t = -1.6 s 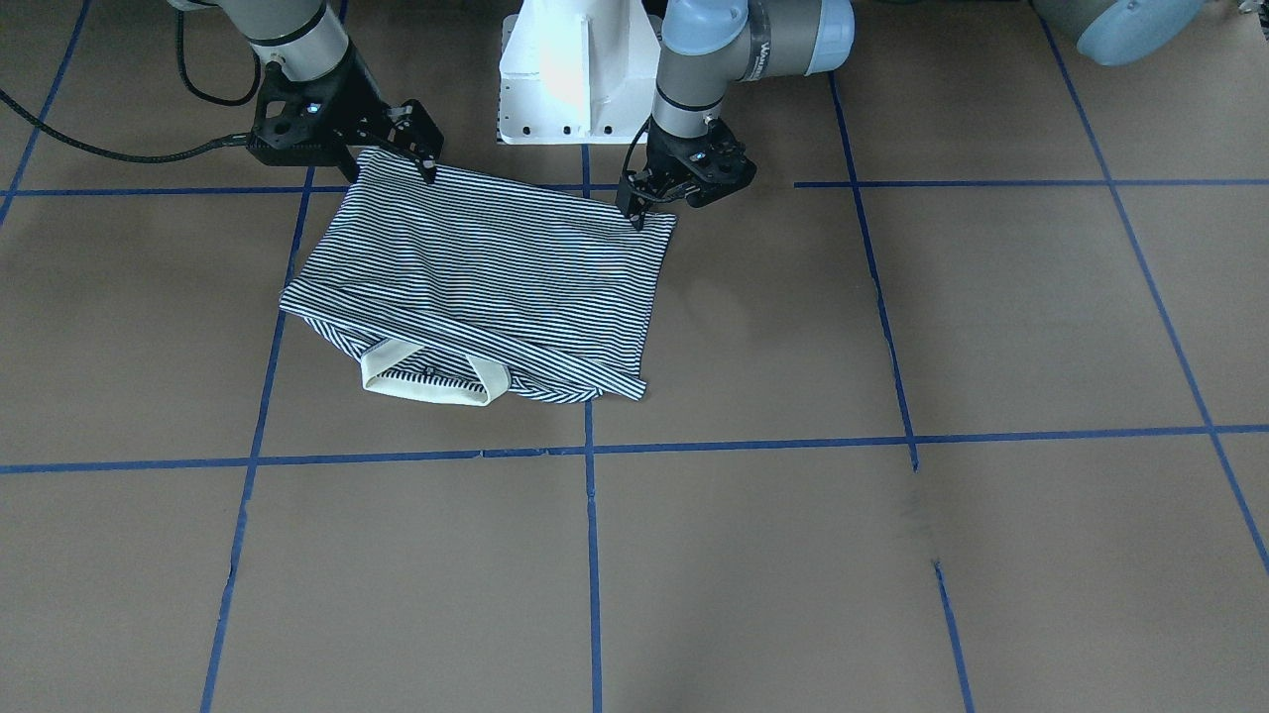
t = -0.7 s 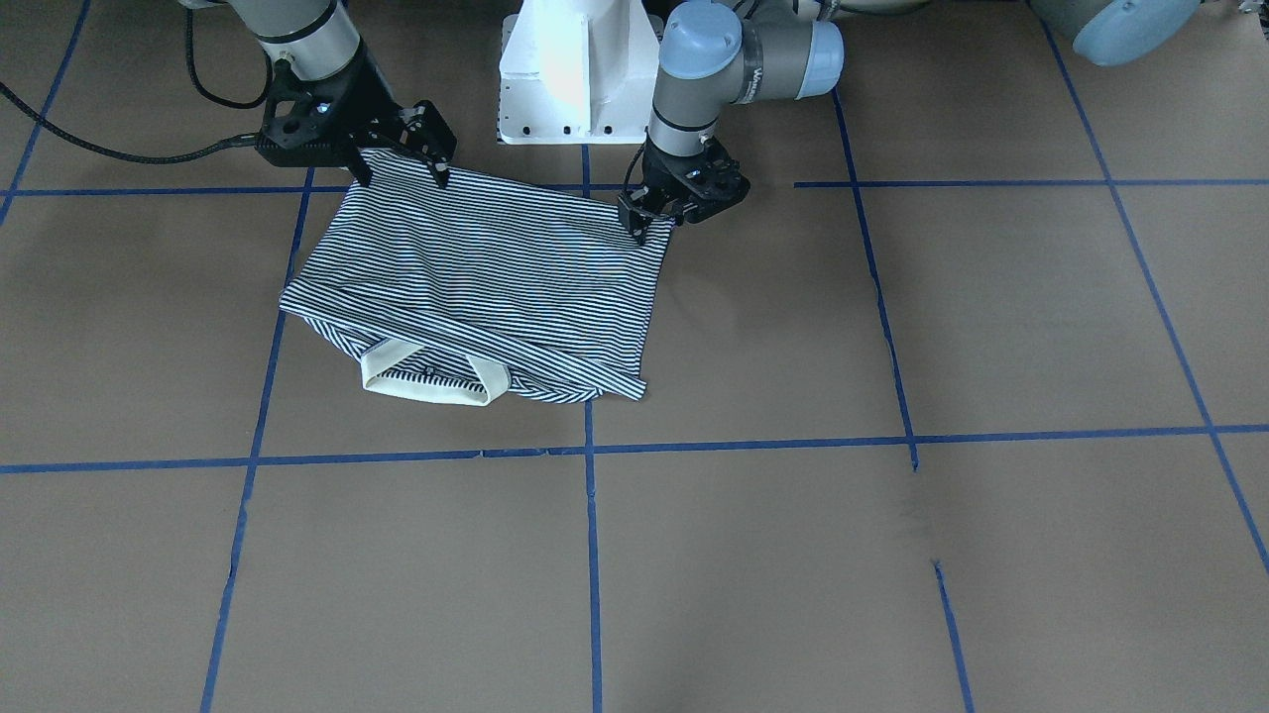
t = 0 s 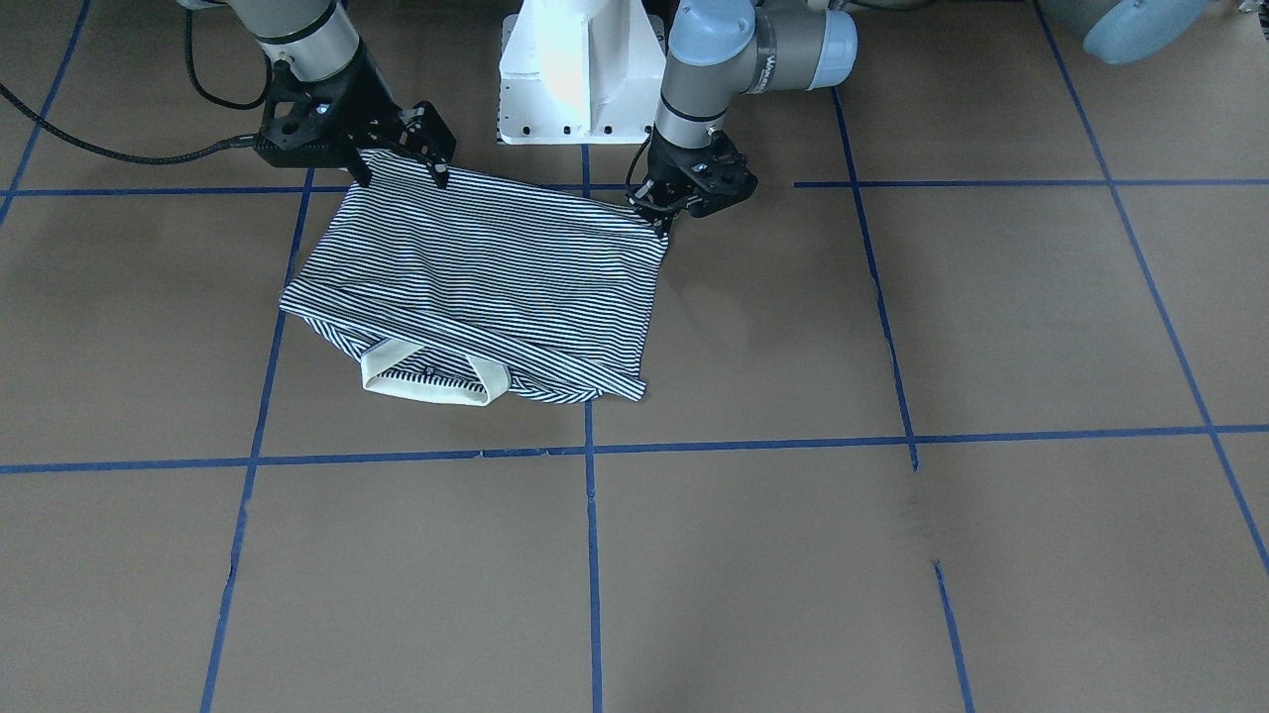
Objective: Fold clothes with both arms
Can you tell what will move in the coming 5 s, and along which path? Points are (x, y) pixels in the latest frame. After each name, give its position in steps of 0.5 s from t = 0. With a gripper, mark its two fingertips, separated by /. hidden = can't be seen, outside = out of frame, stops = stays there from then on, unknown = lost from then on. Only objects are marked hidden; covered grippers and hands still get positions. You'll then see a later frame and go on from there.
striped shirt with white collar: (488, 283) (526, 316) (565, 349) (597, 379) (611, 403) (621, 418) stops
robot's left gripper: (662, 237)/(661, 238) (714, 300)/(713, 300) (749, 410)/(747, 410) (744, 523)/(742, 523) (762, 576)/(732, 580) (824, 558)/(743, 563) (859, 470)/(782, 469) (875, 372)/(799, 366) (875, 343)/(799, 334) stops
robot's right gripper: (444, 186)/(372, 186) (443, 188)/(371, 188) (439, 198)/(366, 198) (436, 206)/(363, 205) (441, 222)/(367, 220) (451, 245)/(376, 243) (495, 280)/(419, 285) (572, 276)/(501, 282) (590, 268)/(524, 272) (579, 262)/(515, 265) (567, 259)/(504, 263)

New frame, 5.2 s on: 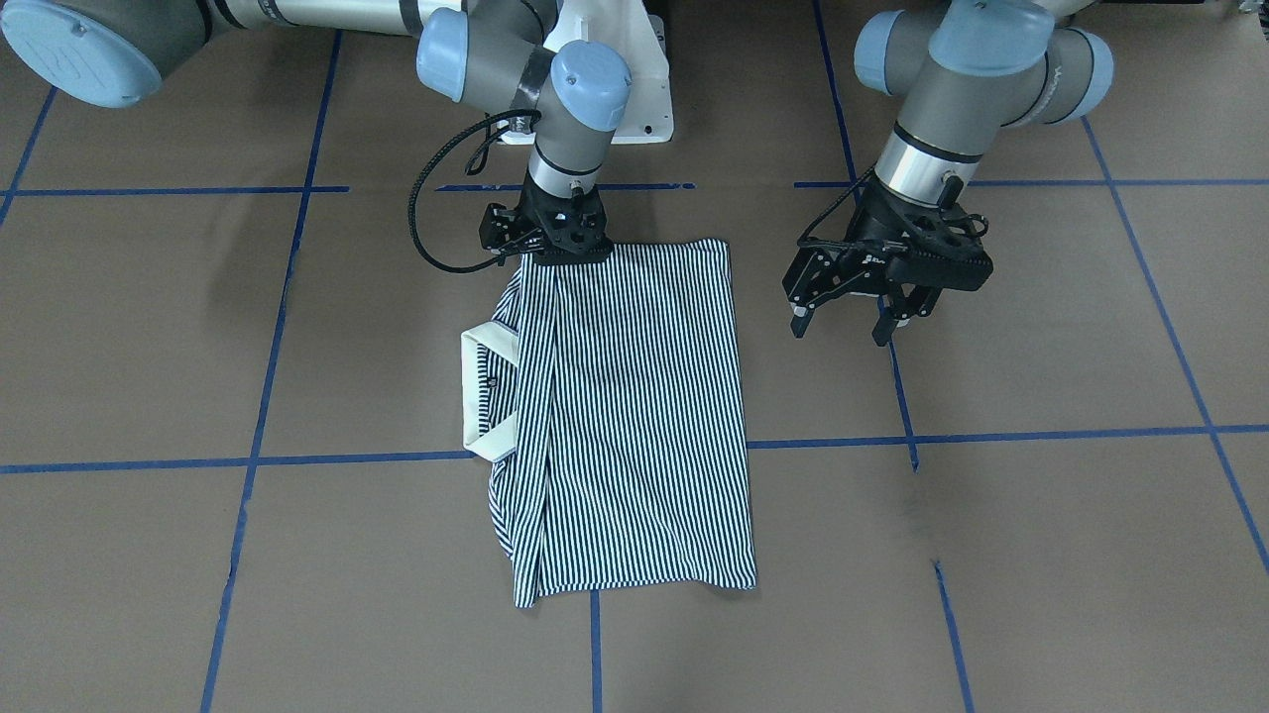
robot's right gripper: (567, 260)/(503, 264) (560, 264)/(498, 268) (548, 271)/(485, 275) (511, 285)/(446, 286) (477, 284)/(410, 285) (528, 291)/(460, 301) (545, 317)/(479, 329) stops

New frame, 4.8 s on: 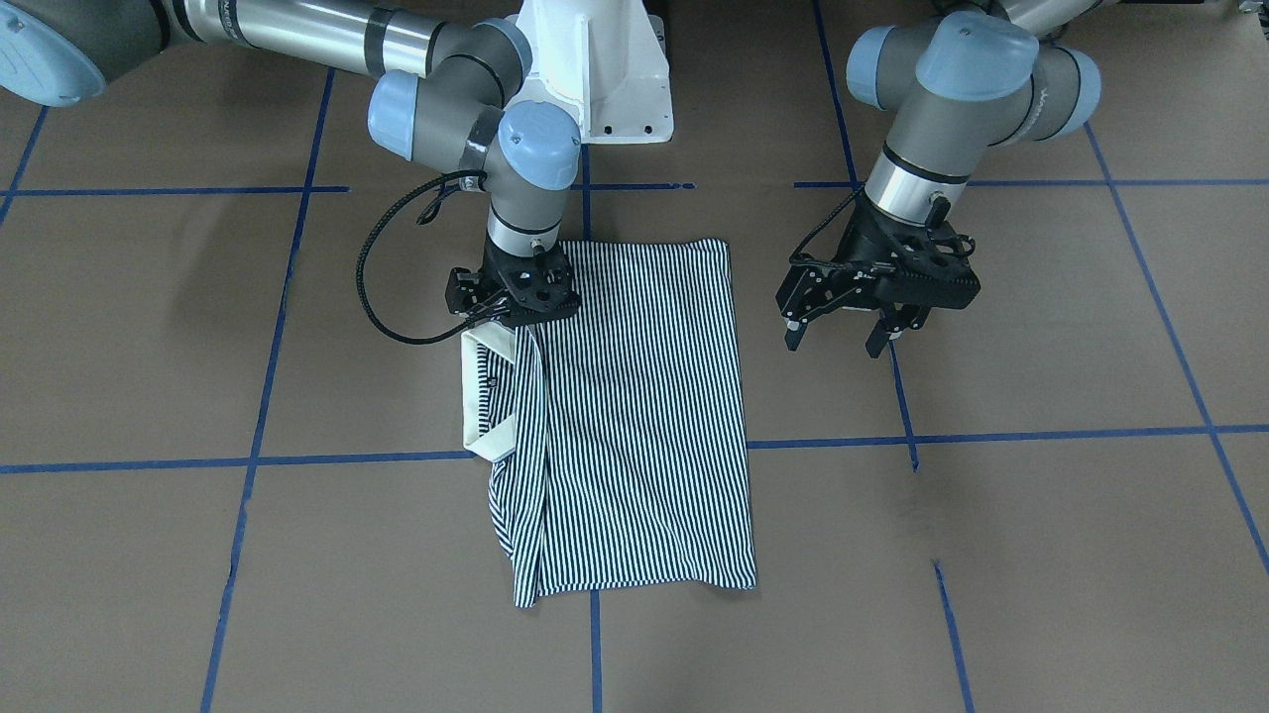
striped shirt with white collar: (621, 418) (621, 418) (621, 418) (621, 418) (621, 418) (617, 419) (615, 420) (615, 420) (613, 421) (599, 429) (587, 436)
robot's right gripper: (537, 316)/(474, 327) (535, 315)/(471, 326) (530, 316)/(466, 326) (525, 319)/(460, 329) (506, 322)/(438, 331) (477, 324)/(406, 333) (537, 371)/(462, 381) (550, 421)/(476, 433) (513, 437)/(440, 447) (457, 468)/(379, 480) (502, 434)/(423, 452)

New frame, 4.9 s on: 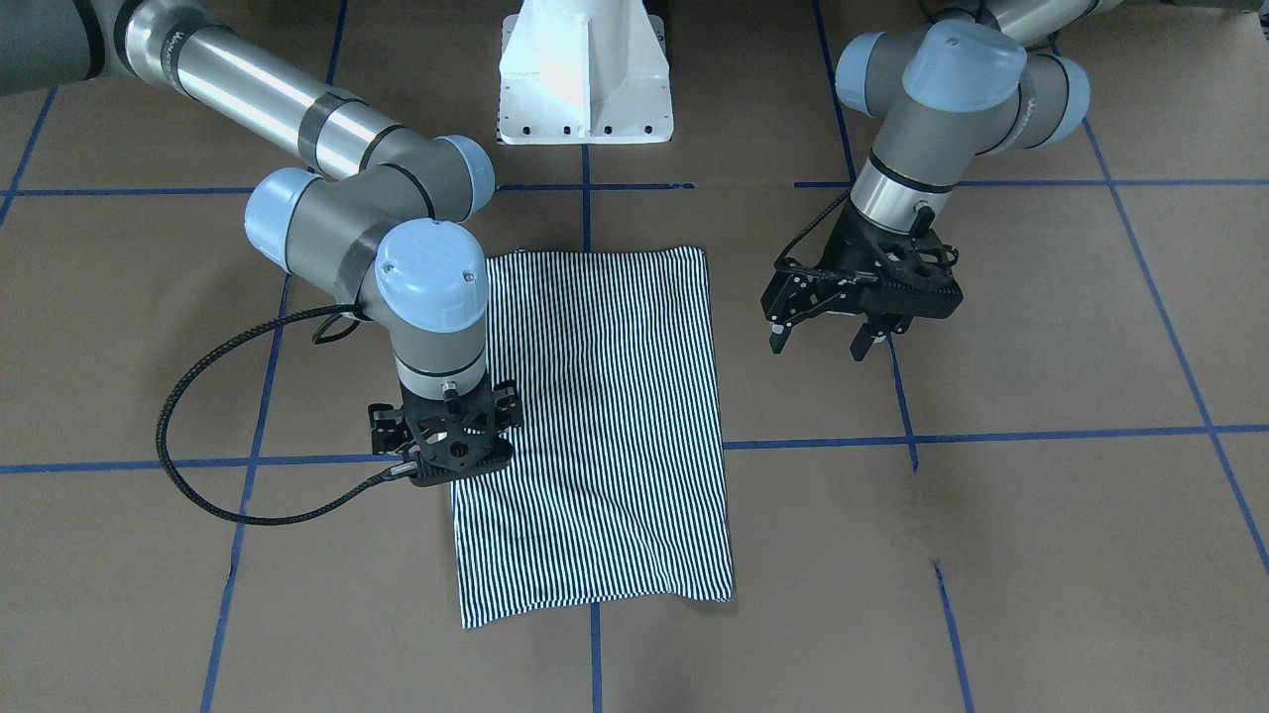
robot's left gripper: (851, 358)/(776, 350) (798, 321)/(735, 329) (737, 276)/(687, 303) (730, 259)/(684, 290) (722, 254)/(678, 285) (711, 258)/(676, 283) (693, 271)/(688, 274) stops
robot's right gripper: (491, 446)/(411, 463) (517, 377)/(435, 393) (499, 322)/(420, 334) (504, 317)/(424, 329) (503, 317)/(423, 330) (501, 319)/(421, 331) (499, 320)/(418, 333) (499, 320)/(419, 328) (540, 292)/(474, 273) (553, 284)/(505, 252) (540, 294)/(495, 260)

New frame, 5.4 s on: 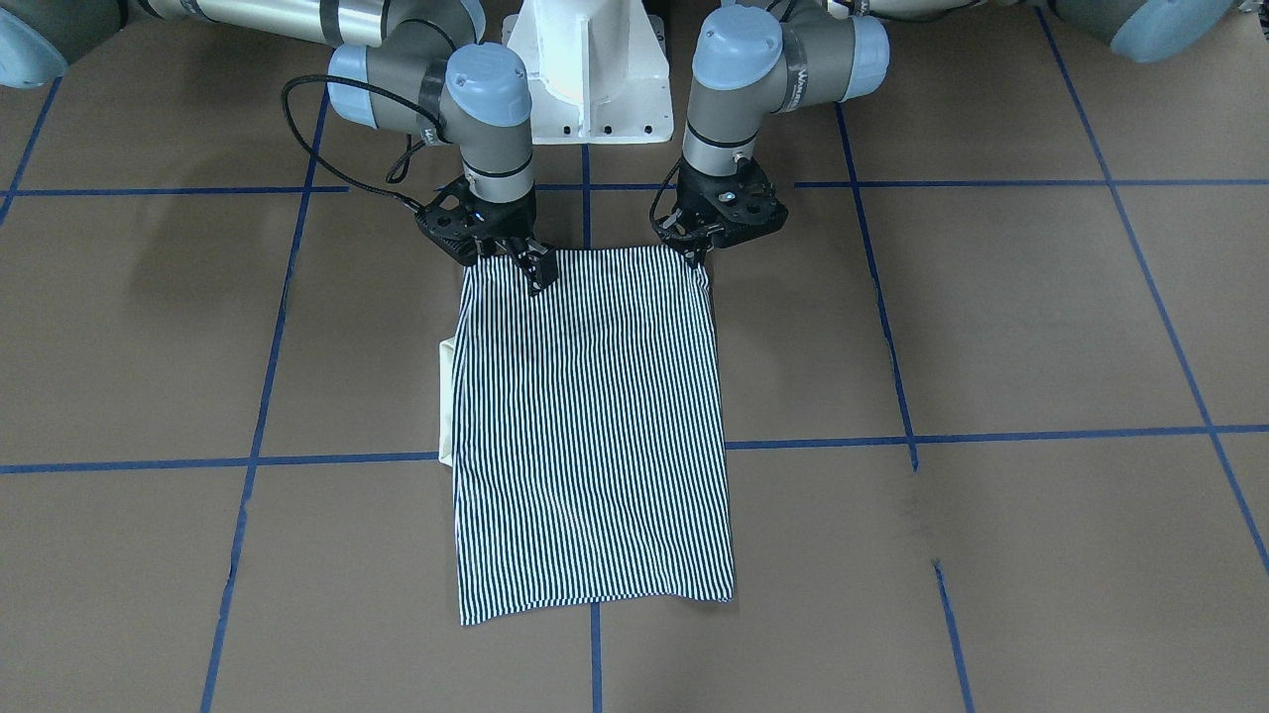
striped shirt with white collar: (587, 436) (587, 436) (587, 436) (587, 435) (588, 435) (591, 429) (607, 378) (614, 360) (619, 353) (623, 351) (630, 378)
robot's left gripper: (693, 266)/(692, 267) (692, 266)/(691, 267) (691, 266)/(689, 266) (687, 265)/(685, 265) (687, 266)/(685, 266) (679, 258)/(678, 258) (669, 199)/(667, 200) (682, 156)/(680, 156) (712, 189)/(710, 190) (706, 199)/(704, 199) (721, 245)/(719, 245)
robot's right gripper: (537, 295)/(492, 259) (528, 292)/(499, 269) (527, 291)/(501, 270) (530, 291)/(504, 269) (523, 283)/(518, 279) (523, 281)/(521, 279) (530, 252)/(528, 251) (533, 216)/(531, 215) (532, 212)/(530, 211) (544, 229)/(542, 228) (553, 286)/(550, 285)

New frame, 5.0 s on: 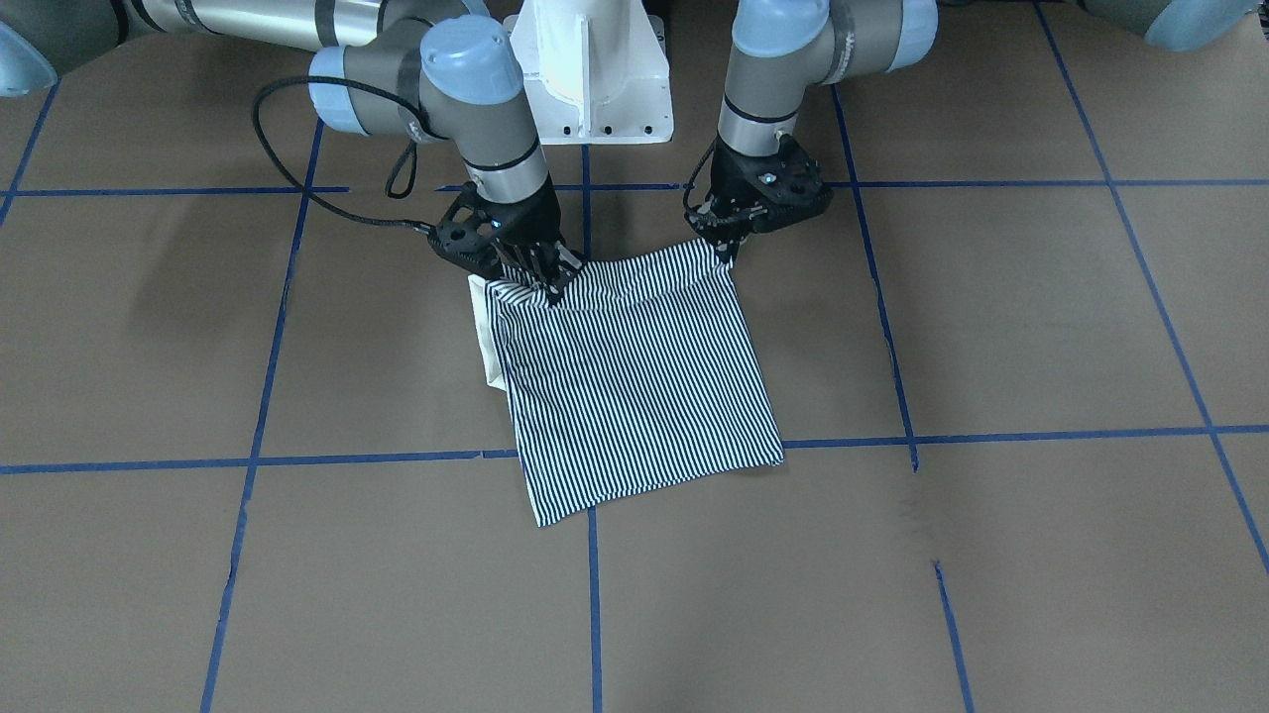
striped shirt with white collar: (631, 380) (635, 394) (638, 406) stops
robot's left gripper: (724, 255)/(722, 255) (838, 414)/(813, 422) (898, 431)/(827, 450) (951, 442)/(876, 458) (1200, 457)/(1106, 464) outside/(1264, 366) outside outside outside outside outside
robot's right gripper: (555, 295)/(553, 294) (575, 474)/(564, 469) (577, 529)/(519, 508) (530, 557)/(446, 545) (177, 592)/(70, 603) outside outside outside outside outside outside

